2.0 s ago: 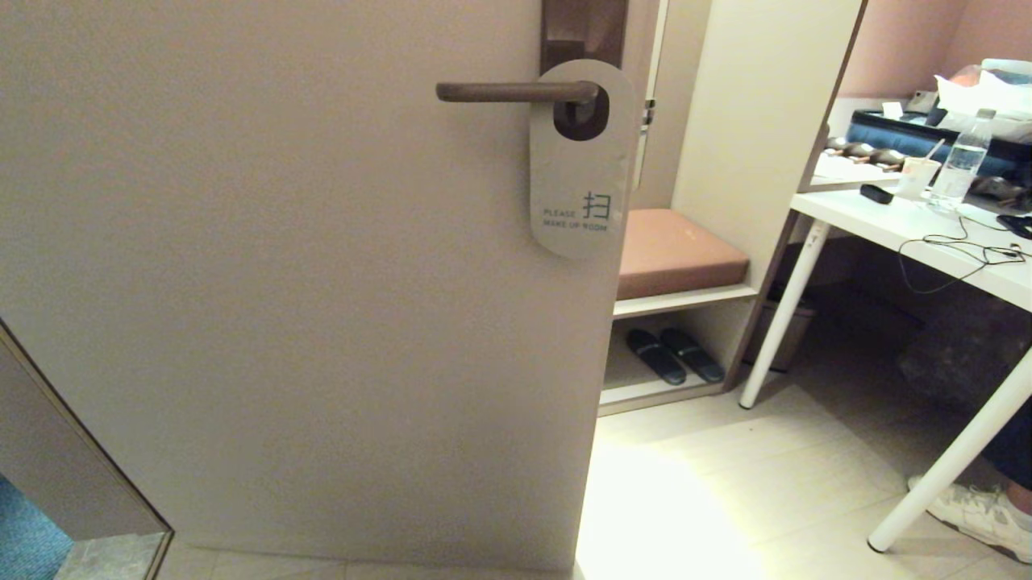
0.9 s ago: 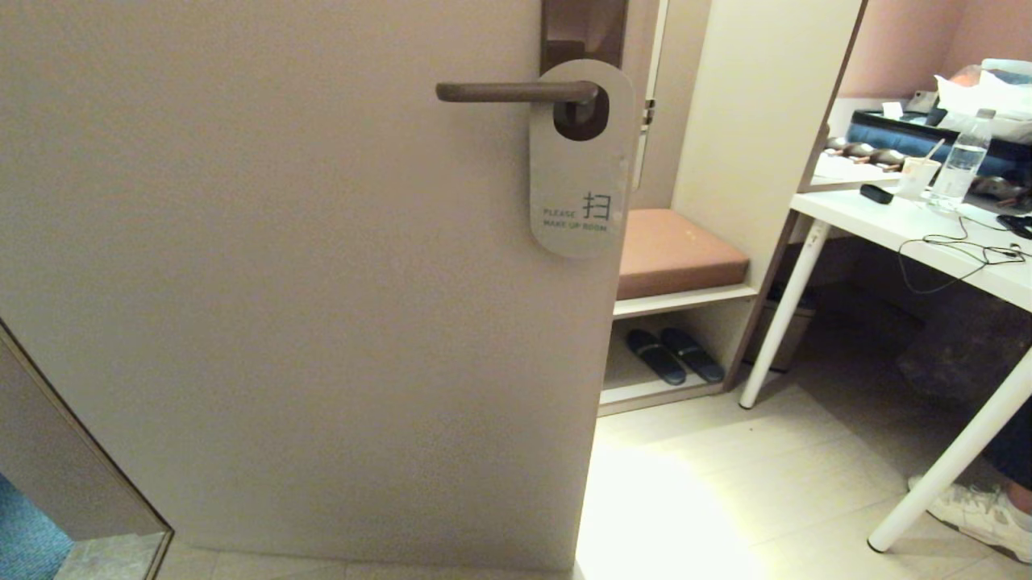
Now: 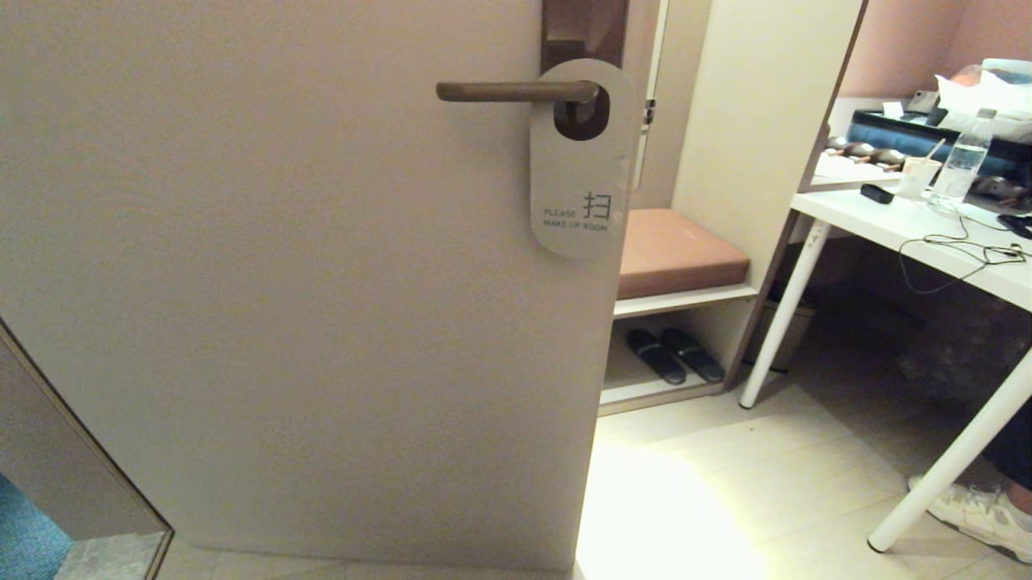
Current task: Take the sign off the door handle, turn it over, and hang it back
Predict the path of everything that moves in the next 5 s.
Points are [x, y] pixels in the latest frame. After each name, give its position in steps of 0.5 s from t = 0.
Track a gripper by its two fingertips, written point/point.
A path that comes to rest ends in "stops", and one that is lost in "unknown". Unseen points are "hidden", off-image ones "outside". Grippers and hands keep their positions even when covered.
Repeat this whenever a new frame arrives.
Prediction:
robot's right gripper: outside [889, 231]/[890, 231] [792, 229]/[792, 228] [727, 198]/[726, 197] [674, 179]/[674, 178] [645, 213]/[645, 207] [639, 237]/[639, 203] [629, 247]/[628, 201] [610, 248]/[609, 195] [594, 238]/[595, 185] [577, 239]/[581, 188]

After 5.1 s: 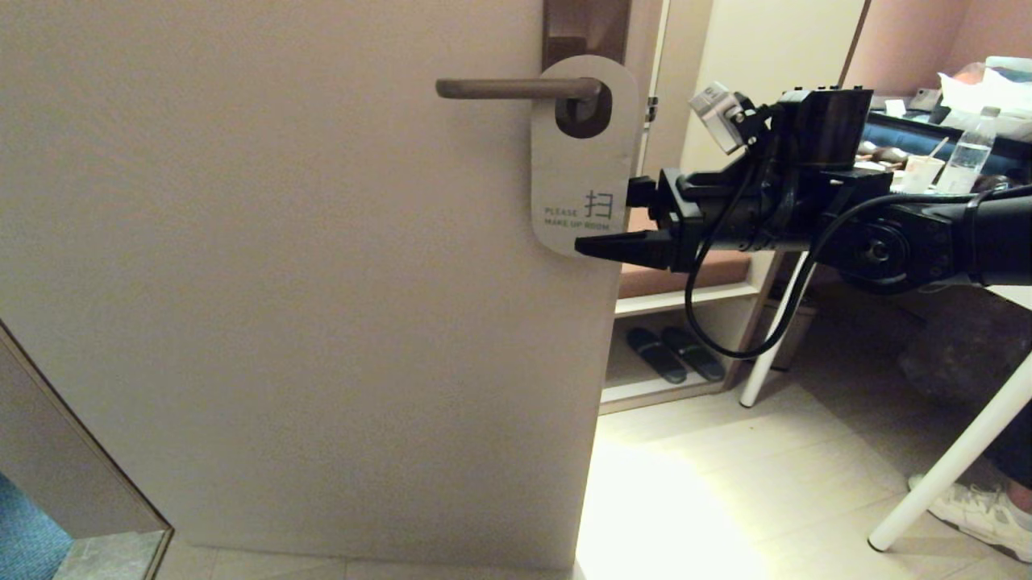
white door hanger sign: [580, 161] [580, 161] [580, 161] [580, 161] [580, 160] [575, 158] [562, 157] [550, 155] [533, 153] [508, 145] [497, 144]
robot's right gripper: [575, 240]/[579, 189] [564, 237]/[569, 185] [558, 239]/[563, 188] [558, 222]/[562, 200] [560, 211]/[560, 209] [552, 207]/[553, 206] [536, 211]/[537, 210] [525, 206]/[527, 205] [516, 204]/[517, 203] [484, 189]/[486, 189] [474, 197]/[477, 196]

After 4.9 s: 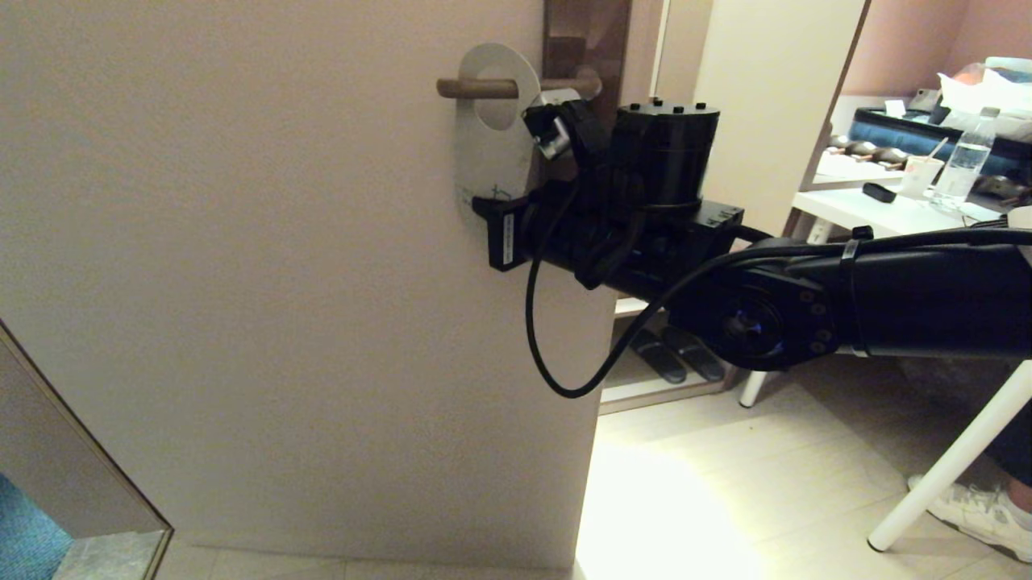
white door hanger sign: [495, 143] [510, 146] [518, 140] [488, 139] [462, 142] [438, 149] [412, 155] [386, 167] [373, 183] [371, 199] [369, 216]
robot's right gripper: [474, 196]/[476, 195] [496, 196]/[499, 195] [501, 184]/[504, 184] [469, 182]/[472, 181] [444, 183]/[446, 182] [426, 191]/[429, 191] [414, 196]/[417, 195] [374, 210]/[377, 209] [358, 259]/[362, 258] [353, 270]/[356, 268] [363, 287]/[366, 285]

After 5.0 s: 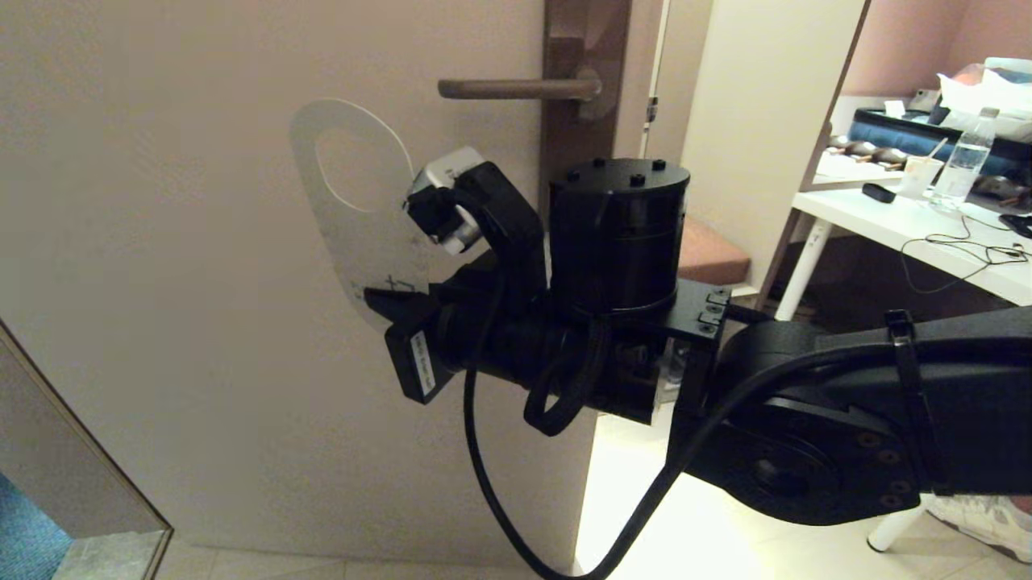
white door hanger sign: [369, 216] [374, 219] [424, 263] [439, 260] [443, 270] [447, 281] [450, 292] [459, 298] [467, 305] [467, 319] [460, 342]
robot's left gripper: outside outside outside outside outside [93, 486]/[94, 488] [190, 462]/[190, 464] [240, 415]/[230, 474] [307, 351]/[312, 429] [377, 349]/[406, 434] [393, 337]/[433, 422]
robot's right gripper: [363, 287]/[366, 285] [370, 300]/[373, 298] [410, 354]/[412, 351] [425, 350]/[428, 347] [440, 348]/[442, 345] [435, 366]/[437, 362] [432, 394]/[433, 390] [445, 399]/[446, 395] [452, 396]/[453, 392] [447, 417]/[447, 413] [444, 450]/[444, 446]

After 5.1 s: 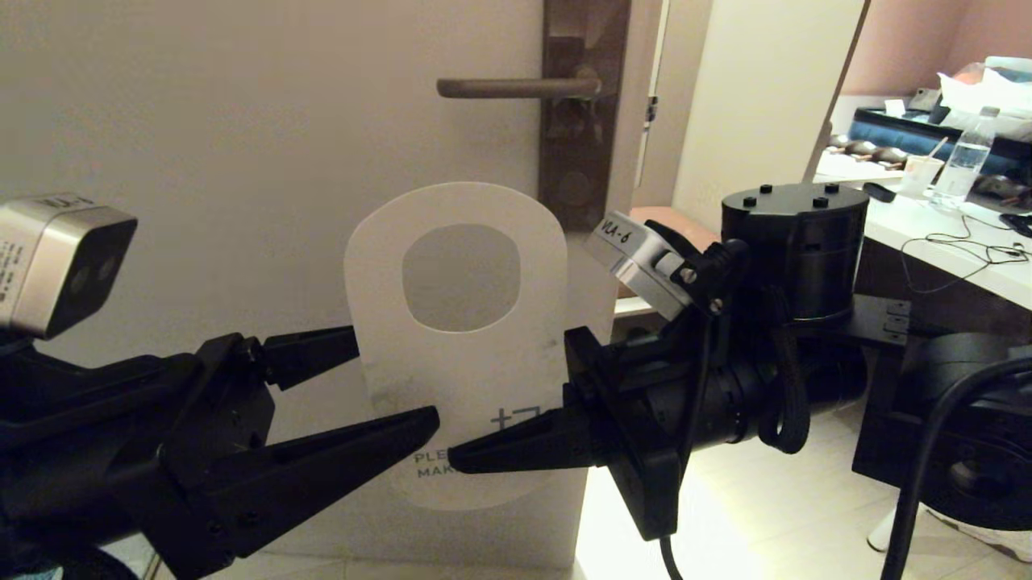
white door hanger sign: [460, 345] [452, 358] [443, 359] [436, 355] [434, 354] [419, 359] [418, 362] [421, 359] [422, 358] [406, 370] [378, 362]
robot's left gripper: [395, 334]/[436, 418] [419, 330]/[466, 418] [438, 343]/[490, 438] [440, 351]/[492, 446] [444, 358]/[497, 456] [447, 360]/[501, 459] [458, 375]/[483, 421] [469, 396]/[470, 398] [468, 396]/[469, 398] [451, 408]/[452, 411] [429, 400]/[430, 403]
robot's right gripper: [444, 452]/[444, 448] [441, 465]/[440, 460] [434, 464]/[434, 460] [427, 457]/[427, 453] [425, 458]/[425, 454] [413, 469]/[413, 464] [410, 473]/[410, 468] [410, 474]/[410, 469] [411, 527]/[412, 427] [468, 504]/[464, 393] [538, 477]/[523, 366]

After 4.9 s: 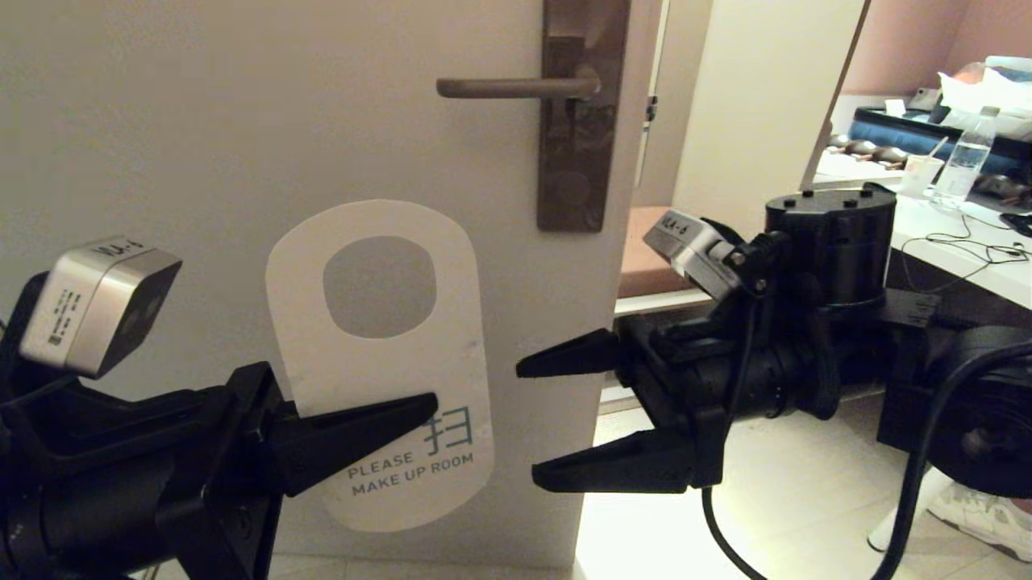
white door hanger sign: [382, 366] [352, 340] [298, 350] [267, 349] [255, 344] [246, 341] [236, 339] [224, 337] [213, 336] [202, 330] [191, 322]
robot's left gripper: [430, 401]/[431, 403] [401, 373]/[402, 376] [338, 380]/[339, 382] [313, 374]/[314, 376] [305, 370]/[307, 372] [299, 367]/[301, 369] [297, 366]/[299, 368] [287, 366]/[288, 368] [274, 362]/[275, 364] [262, 357]/[264, 359] [257, 352]/[259, 354]
robot's right gripper: [528, 474]/[515, 365] [579, 453]/[565, 383] [651, 345]/[651, 344] [794, 328]/[795, 327] [891, 426]/[892, 425] [950, 490]/[952, 489] outside outside outside outside outside

